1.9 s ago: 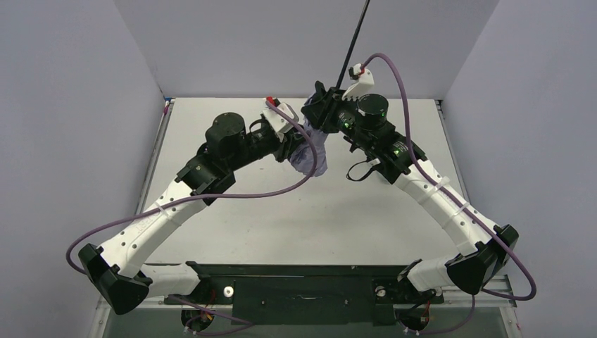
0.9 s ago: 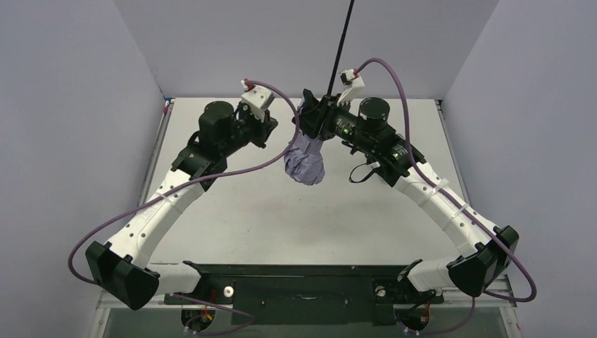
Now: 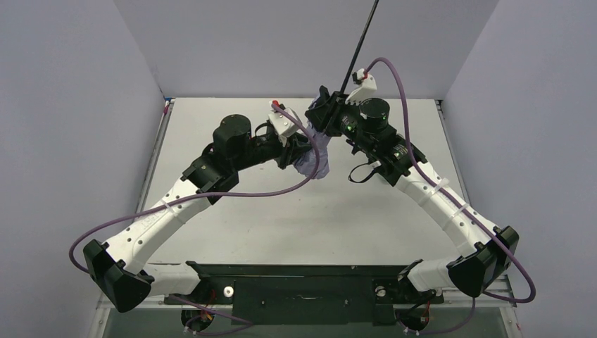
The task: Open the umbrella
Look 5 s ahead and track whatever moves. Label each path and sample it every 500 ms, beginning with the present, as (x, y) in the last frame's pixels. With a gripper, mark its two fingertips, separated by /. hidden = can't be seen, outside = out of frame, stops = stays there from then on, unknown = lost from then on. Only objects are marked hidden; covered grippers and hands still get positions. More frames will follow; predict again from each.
left gripper: (313, 143)/(307, 153) (313, 140)/(307, 150) (312, 140)/(306, 153) (312, 139)/(307, 153) (317, 138)/(312, 143) (314, 133)/(310, 138) (304, 121)/(307, 154) (309, 132)/(309, 152) (311, 139)/(307, 145) (302, 136)/(299, 141) (267, 121)/(278, 134)

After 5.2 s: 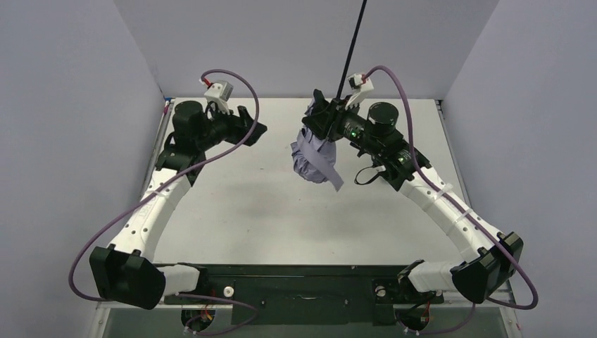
lavender and black umbrella: (318, 138) (331, 147) (329, 182) (322, 202) (323, 206) (329, 203) (335, 192) (341, 194) (346, 201) (336, 202) (331, 205)
left gripper: (243, 106)/(267, 129) (258, 111)/(276, 135) (285, 128)/(280, 185) (295, 138)/(283, 171) (288, 138)/(290, 163) (281, 150)/(284, 170) (279, 153)/(283, 172) (281, 152)/(283, 173) (282, 150)/(282, 172) stops
right gripper: (305, 118)/(314, 136) (315, 130)/(323, 153) (304, 162)/(314, 184) (291, 180)/(303, 202) (291, 187)/(303, 207) (310, 177)/(312, 192) (309, 162)/(320, 171) (322, 144)/(331, 159) (349, 126)/(335, 155) (347, 148)/(341, 166) (310, 154)/(327, 166)

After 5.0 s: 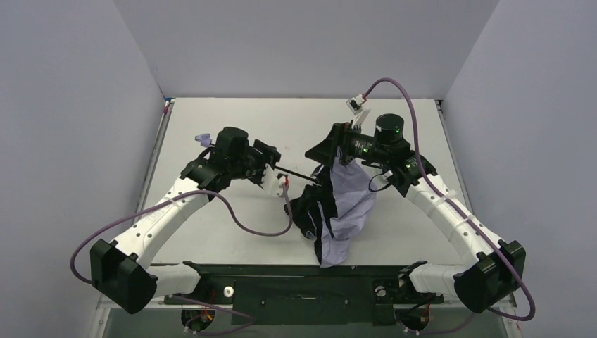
lavender and black umbrella: (330, 205) (322, 210) (319, 210) (319, 209) (321, 205) (320, 206) (321, 206) (321, 210) (318, 214) stops
left gripper: (280, 151)/(279, 168) (294, 161)/(300, 182) (316, 167)/(324, 185) (324, 178)/(327, 185) (322, 179)/(326, 187) (319, 168)/(329, 185) (315, 182)/(318, 199) (309, 193)/(306, 210) (317, 163)/(317, 197) (327, 181)/(325, 197) (323, 189)/(322, 202)
right gripper: (306, 154)/(326, 165) (310, 162)/(325, 171) (316, 162)/(327, 172) (313, 157)/(326, 167) (311, 146)/(326, 156) (313, 150)/(328, 159) (326, 151)/(335, 162) (330, 163)/(335, 176) (323, 181)/(326, 203) (324, 187)/(328, 210) (321, 185)/(326, 208)

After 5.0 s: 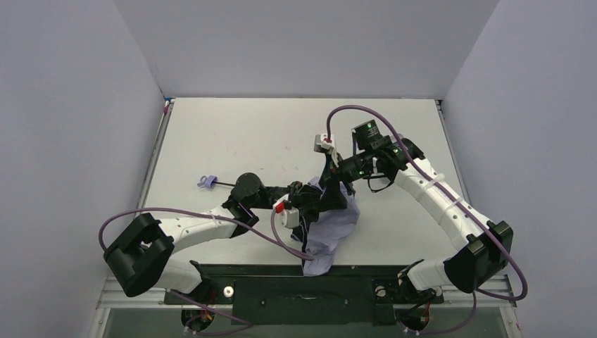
lavender and black umbrella: (318, 218) (318, 218) (318, 218) (318, 221) (319, 224) (318, 224) (318, 219) (318, 221) (318, 221) (318, 221) (303, 216)
left gripper: (323, 190)/(322, 203) (316, 190)/(318, 222) (319, 196)/(324, 233) (324, 200)/(331, 229) (328, 209)/(334, 219) (320, 232)/(325, 245) (313, 194)/(318, 225) (237, 161)/(262, 183) (175, 144)/(199, 169) (170, 144)/(196, 169) (163, 130)/(190, 154)
right gripper: (321, 185)/(326, 208) (315, 176)/(320, 200) (316, 179)/(321, 204) (319, 187)/(324, 214) (318, 194)/(326, 218) (308, 170)/(305, 193) (319, 176)/(334, 184) (282, 151)/(287, 167) (258, 193)/(276, 207) (257, 198)/(275, 208) (262, 168)/(275, 180)

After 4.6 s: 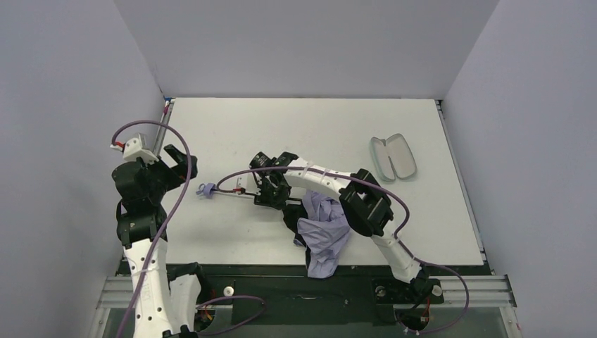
lavender and black umbrella: (318, 221) (299, 214) (276, 151) (275, 136) (277, 137) (274, 146) (285, 171) (283, 167) (271, 170) (264, 170) (268, 164)
left gripper: (170, 145)/(196, 169) (161, 126)/(189, 151) (187, 118)/(212, 138) (239, 143)/(253, 156) (290, 172)/(292, 181) (284, 165)/(284, 179) (272, 194)/(271, 208) (277, 167)/(276, 181) (274, 147)/(272, 161) (275, 149)/(272, 163) (276, 152)/(272, 166)
right gripper: (257, 199)/(275, 207) (264, 160)/(275, 173) (290, 120)/(295, 135) (298, 111)/(301, 126) (299, 106)/(303, 122) (301, 105)/(306, 122) (298, 109)/(306, 127) (296, 113)/(304, 131) (288, 115)/(296, 133) (282, 114)/(291, 132) (279, 117)/(288, 134)

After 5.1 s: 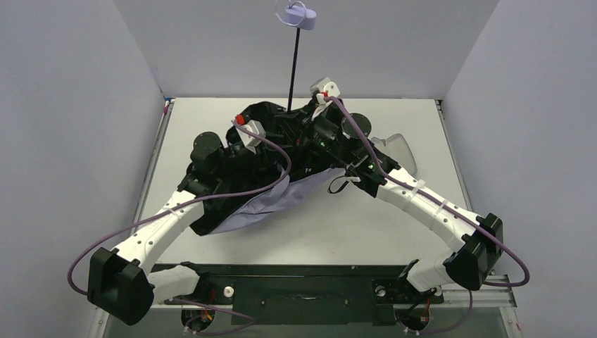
lavender and black umbrella: (269, 163) (277, 156) (279, 154) (287, 158) (292, 165) (293, 180) (292, 193) (293, 199) (291, 201) (289, 203) (287, 204)
left gripper: (276, 152)/(272, 166) (280, 161)/(274, 174) (283, 170)/(277, 188) (295, 175)/(292, 193) (295, 185)/(293, 199) (284, 202)/(281, 215) (275, 205)/(271, 224) (283, 191)/(280, 210) (291, 191)/(288, 206) (291, 203)/(287, 217) (290, 208)/(288, 222)
right gripper: (279, 118)/(288, 134) (280, 119)/(290, 136) (286, 114)/(294, 131) (292, 112)/(300, 128) (288, 117)/(300, 133) (285, 124)/(299, 138) (307, 143)/(318, 158) (321, 184)/(329, 197) (323, 191)/(332, 203) (324, 160)/(330, 178) (313, 163)/(323, 181)

